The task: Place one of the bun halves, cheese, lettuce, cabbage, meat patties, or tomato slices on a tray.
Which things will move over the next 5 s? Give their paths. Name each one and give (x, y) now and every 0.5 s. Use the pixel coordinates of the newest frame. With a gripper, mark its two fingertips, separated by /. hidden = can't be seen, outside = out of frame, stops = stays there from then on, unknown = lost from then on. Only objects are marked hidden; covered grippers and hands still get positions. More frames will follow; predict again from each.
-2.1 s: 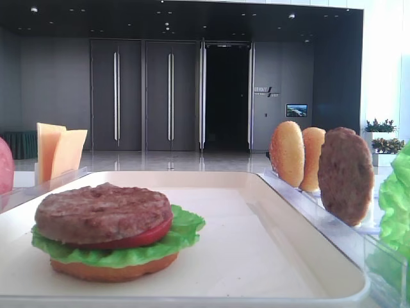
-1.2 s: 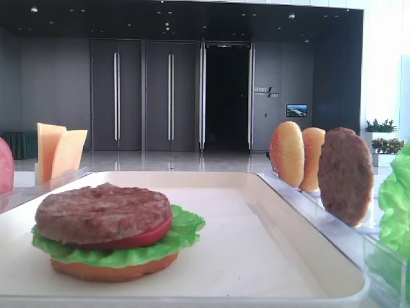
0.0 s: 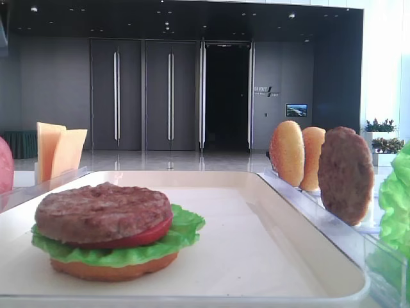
yellow cheese slice: (68, 157) (68, 157) (68, 157) (68, 157) (68, 157) (68, 157) (67, 156) (66, 156) (68, 125) (49, 70) (30, 46)
black robot gripper: (0, 56)/(5, 55) (10, 68)/(18, 67) (40, 97)/(72, 96) (52, 107)/(84, 107) (60, 123)/(92, 123) (56, 140)/(89, 140) (54, 150)/(82, 151) (54, 150)/(68, 151) (57, 116)/(65, 116) (38, 57)/(45, 56) outside

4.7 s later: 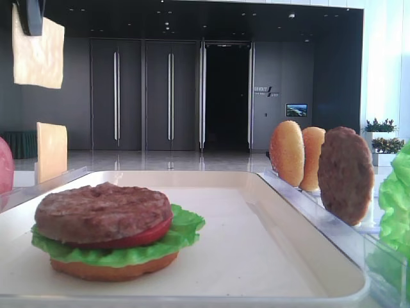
yellow cheese slice: (38, 50) (25, 43) (11, 36) (0, 31) hidden hidden (131, 1) (81, 22) (65, 71) (68, 79) (86, 105)
black robot gripper: (28, 36)/(35, 35) outside outside outside outside outside outside (37, 31)/(46, 10) (42, 73)/(50, 52) (52, 83)/(59, 63) (65, 110)/(76, 88)

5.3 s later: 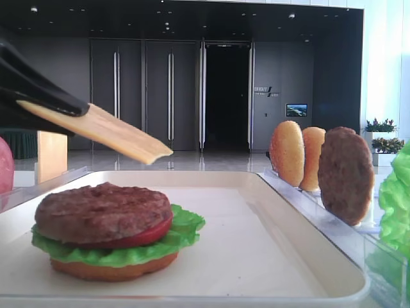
yellow cheese slice: (99, 129) (98, 146) (98, 159) (101, 158) (101, 161) (99, 173) (97, 196) stops
black robot gripper: (74, 133)/(88, 110) (72, 150)/(88, 120) (73, 161)/(101, 99) (79, 158)/(109, 87) (70, 150)/(103, 80) (46, 122)/(87, 55) (31, 59)/(71, 20) outside outside outside outside

